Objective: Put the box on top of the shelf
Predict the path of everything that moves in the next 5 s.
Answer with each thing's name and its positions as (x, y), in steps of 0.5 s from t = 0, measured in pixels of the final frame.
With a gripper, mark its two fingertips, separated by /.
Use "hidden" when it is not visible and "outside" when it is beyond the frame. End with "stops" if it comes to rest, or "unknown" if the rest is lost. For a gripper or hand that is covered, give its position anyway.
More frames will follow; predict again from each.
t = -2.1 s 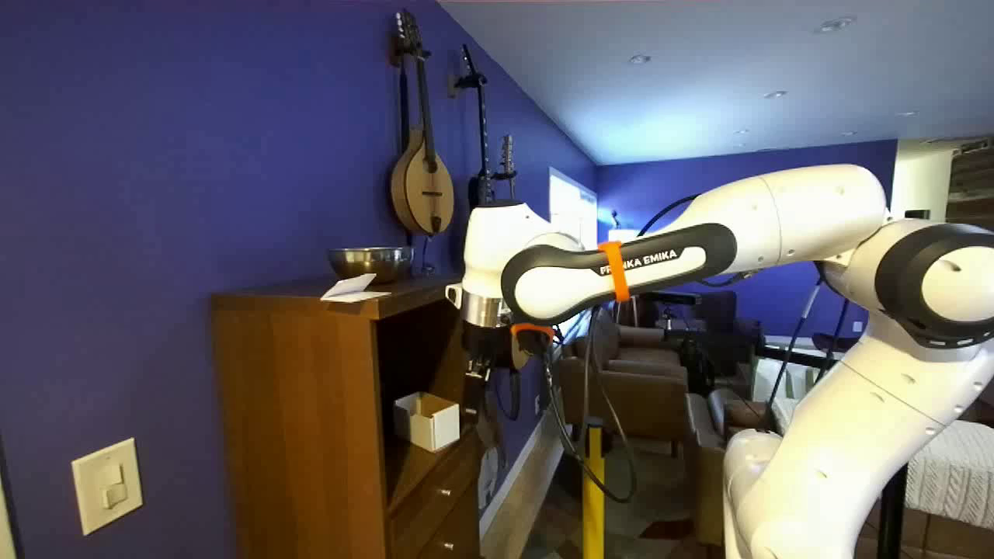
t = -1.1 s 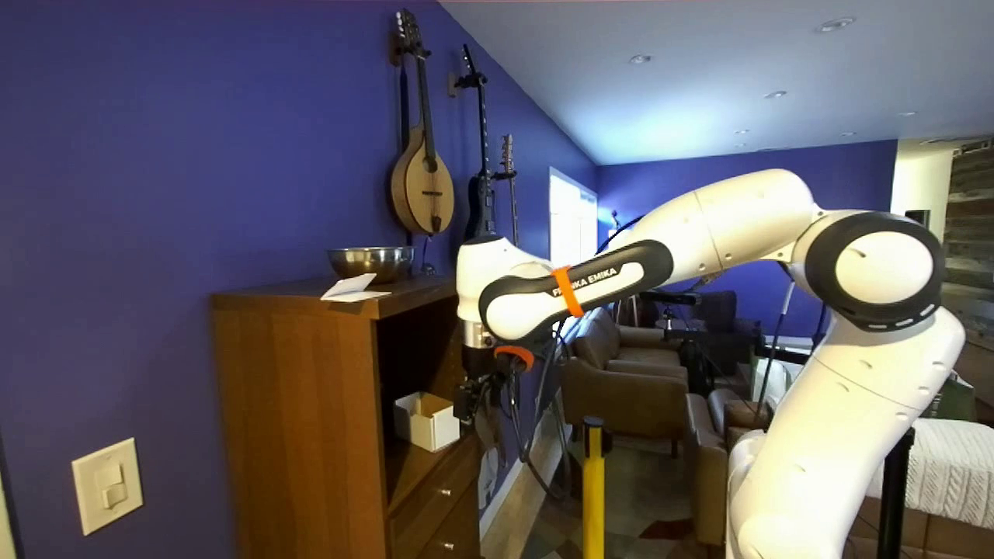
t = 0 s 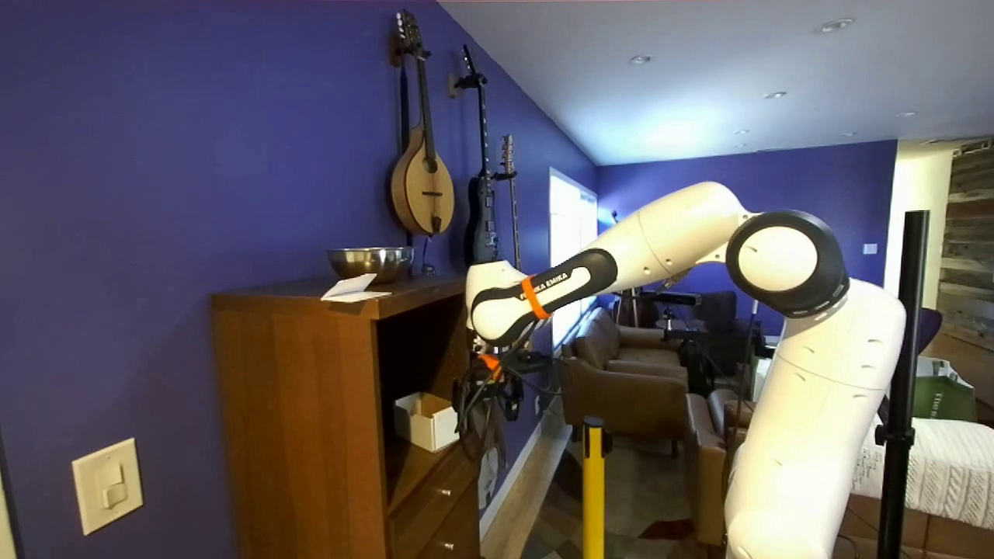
white cardboard box: (427, 421) (427, 421) (427, 421) (427, 421) (427, 421) (430, 416) (434, 409) (439, 402) (460, 389) (485, 374) (497, 358)
gripper: (508, 417)/(471, 425) (511, 419)/(472, 422) (489, 422)/(451, 413) (475, 420)/(444, 399) (455, 434)/(433, 412) (448, 429)/(440, 421) (455, 424)/(451, 420) (462, 414)/(456, 411) (501, 408)/(495, 407) (520, 379)/(515, 379) (521, 343)/(517, 343)

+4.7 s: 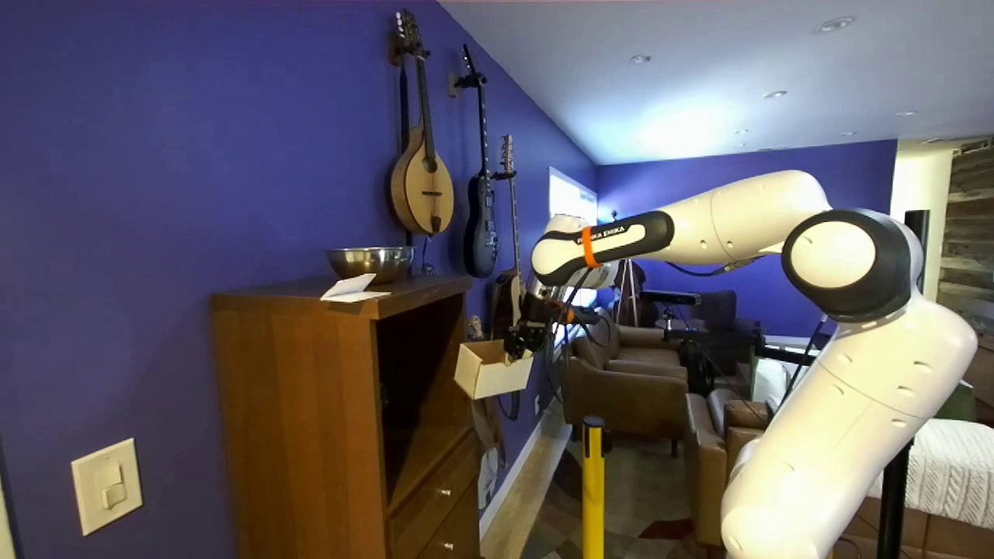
white cardboard box: (494, 370) (499, 353) (504, 336) (507, 317) (509, 297) (498, 260) (489, 227) (475, 210) (468, 222) (454, 248) (441, 260)
gripper: (523, 366)/(518, 366) (519, 333)/(514, 333) (522, 322)/(518, 322) (552, 318)/(547, 319) (540, 301)/(534, 300) (533, 271)/(528, 269) (516, 236)/(511, 234) (512, 219)/(506, 218) (500, 228)/(495, 227) (487, 251)/(482, 251) (475, 264)/(470, 263)

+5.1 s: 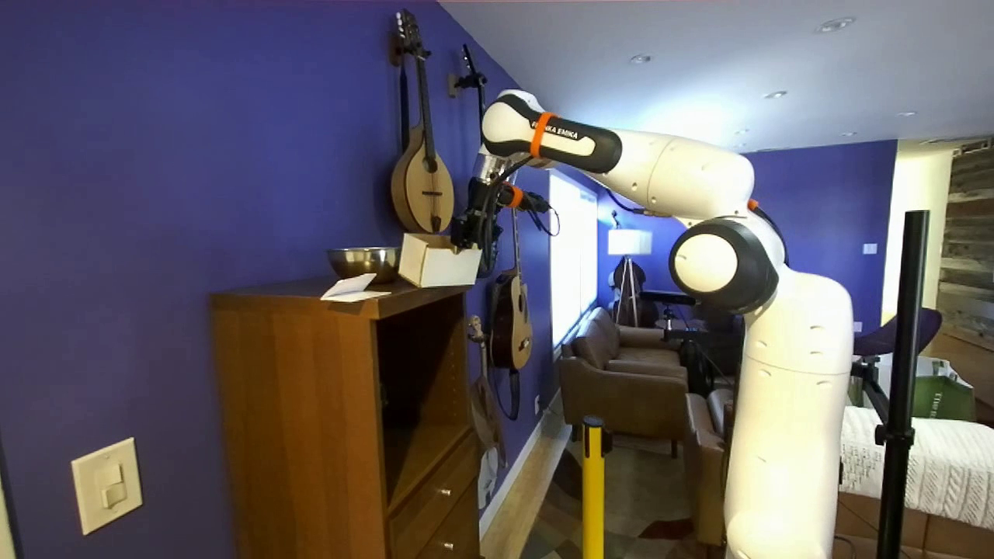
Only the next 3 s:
white cardboard box: (440, 261) (431, 259) (422, 257) stops
metal bowl: (370, 264) (361, 264) (353, 264) stops
gripper: (473, 264)/(468, 263) (464, 259)/(458, 259) (456, 255)/(450, 255) (453, 258)/(448, 258) (467, 260)/(446, 260) (484, 233)/(449, 228) (519, 213)/(491, 206)

